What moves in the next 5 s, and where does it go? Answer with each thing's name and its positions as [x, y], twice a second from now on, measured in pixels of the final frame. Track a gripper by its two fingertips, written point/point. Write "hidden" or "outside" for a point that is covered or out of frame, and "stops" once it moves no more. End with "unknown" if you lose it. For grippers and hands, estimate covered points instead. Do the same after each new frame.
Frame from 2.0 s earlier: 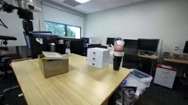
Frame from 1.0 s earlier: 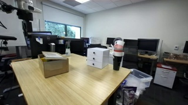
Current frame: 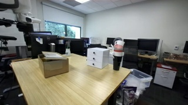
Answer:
gripper: [30, 51]/[30, 48] [32, 51]/[32, 50] [37, 51]/[37, 51] [39, 54]/[39, 54] [40, 56]/[40, 56] [43, 57]/[43, 57] [47, 53]/[47, 52] [48, 50]/[48, 50] [49, 49]/[49, 49] [51, 49]/[51, 48] [54, 47]/[54, 47]

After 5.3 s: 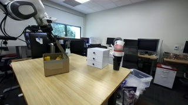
cardboard box with lid: [56, 61] [57, 61] [57, 60] [57, 60] [58, 60] [58, 61] [59, 61] [60, 62] [60, 62] [60, 63] [59, 64]
gripper: [56, 46]/[56, 46] [58, 45]/[58, 45] [60, 44]/[60, 44] [62, 43]/[62, 43] [63, 43]/[63, 43] [65, 45]/[65, 45] [67, 47]/[67, 46] [68, 49]/[68, 49] [67, 52]/[67, 52] [67, 54]/[67, 54] [67, 54]/[66, 54]

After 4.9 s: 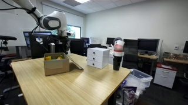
cardboard box with lid: [59, 64] [57, 65] [55, 65] [53, 65] [53, 65] [53, 65] [53, 65] [53, 64] [53, 64] [52, 61] [52, 58]
orange toy block: [60, 58] [57, 59] [54, 59] [51, 60] [51, 60] [51, 60] [51, 60] [50, 60] [51, 59] [50, 57] [49, 54]
long yellow toy block: [48, 59] [46, 59] [43, 60] [41, 60] [40, 60] [40, 60] [40, 60] [40, 60] [42, 59] [42, 57] [41, 55]
white and yellow toy block: hidden hidden hidden [53, 61] [53, 61] [53, 61] [53, 61] [53, 61] [55, 60] [53, 58] [51, 57]
green toy vehicle: [62, 57] [59, 57] [56, 57] [53, 57] [53, 57] [53, 57] [53, 57] [52, 57] [52, 57] [52, 54] [51, 51]
gripper: [67, 54]/[67, 54] [64, 55]/[63, 54] [60, 55]/[60, 55] [59, 55]/[57, 54] [59, 53]/[55, 51] [55, 54]/[50, 51] [51, 55]/[46, 54] [49, 56]/[48, 55] [49, 55]/[48, 55] [49, 53]/[48, 53] [48, 48]/[47, 48]

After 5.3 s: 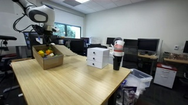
cardboard box with lid: [51, 56] [49, 54] [49, 52] [48, 51] [49, 50] [51, 49] [51, 49] [51, 48] [52, 48] stops
orange toy block: [49, 52] [46, 51] [45, 50] [44, 48] [44, 48] [46, 47] [46, 47] [47, 47] [48, 48] [50, 48] [50, 48]
long yellow toy block: [41, 53] [39, 53] [39, 52] [38, 51] [38, 50] [40, 50] [40, 50] [40, 50] [41, 50] [43, 56] [43, 56]
white and yellow toy block: [50, 55] [47, 54] [46, 53] [45, 52] [45, 51] [47, 51] stops
plain wooden block: hidden [38, 51] [37, 50] [36, 48] [37, 47] [39, 47] [39, 46] [39, 46] [40, 46] stops
flat green toy block: [42, 51] [40, 49] [40, 47] [40, 45] [40, 44] [42, 43] [42, 43] [43, 43] stops
blue block: [45, 58] [42, 57] [41, 56] [39, 55] [40, 55] [41, 55] [41, 55] [41, 55] [42, 55] [43, 53] [43, 53]
small yellow toy block: hidden hidden hidden [35, 44] [36, 44] [37, 43] [38, 43] [38, 42] stops
curved green toy block: [56, 55] [54, 55] [52, 54] [51, 53] [51, 53] [52, 53] [52, 53] [52, 53] stops
green toy vehicle: [51, 49] [49, 48] [49, 46] [48, 44] [49, 43] [51, 43] [51, 42] [52, 42] stops
gripper: [47, 46]/[47, 46] [46, 44]/[46, 43] [45, 42]/[45, 41] [45, 39]/[44, 39] [46, 39]/[46, 38] [48, 38]/[47, 37] [48, 38]/[48, 37] [48, 38]/[48, 37] stops

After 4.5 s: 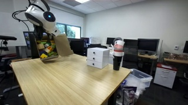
orange toy block: [50, 48] [50, 48] [50, 48] [50, 47] [50, 48] [50, 53] [53, 62] [60, 68] [63, 70] stops
long yellow toy block: [43, 56] [43, 56] [43, 56] [43, 55] [43, 56] [42, 57] [42, 59] [40, 69] [39, 73] stops
white and yellow toy block: [47, 50] [48, 51] [47, 50] [47, 50] [47, 50] [47, 51] [48, 54] [53, 63] [55, 66] stops
plain wooden block: [41, 46] [41, 46] [41, 46] [41, 45] [41, 45] [41, 46] [39, 50] [31, 63] [27, 68] stops
flat green toy block: [43, 43] [44, 43] [44, 42] [44, 41] [44, 42] [44, 43] [40, 50] [25, 70] [19, 78] stops
blue block: [43, 53] [43, 53] [42, 52] [42, 52] [42, 52] [41, 53] [41, 53] [41, 54] [39, 55] [40, 56] [43, 54]
small yellow toy block: [39, 42] [39, 42] hidden hidden hidden hidden hidden [36, 64] stops
curved green toy block: [51, 53] [51, 54] [51, 53] [51, 53] [50, 54] [50, 55] [51, 55] [56, 58] [58, 59] stops
green toy vehicle: [53, 42] [53, 43] [53, 42] [53, 42] [53, 45] [53, 47] [52, 49] [49, 53] [46, 56] [46, 56] [49, 54]

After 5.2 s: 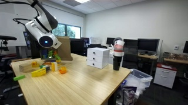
cardboard box with lid: [55, 48] [55, 47] [54, 46] [54, 45] [53, 45] [53, 45] [53, 43] [54, 44] [55, 44] [56, 44] [57, 46]
blue block: [44, 53] [45, 52] hidden hidden hidden [32, 61] stops
green toy vehicle: [51, 54] [51, 52] [52, 52] [52, 51] [52, 51] [53, 51] [54, 50] [48, 57] [46, 60] [47, 60] [40, 58]
gripper: [51, 37]/[51, 36] [52, 36]/[52, 35] [52, 34]/[51, 33] [51, 33]/[51, 32] [51, 33]/[51, 32] [51, 33]/[51, 32] [51, 31]/[51, 30] [50, 31]/[50, 30] [50, 34]/[50, 33] [52, 32]/[52, 31] [52, 35]/[52, 35]

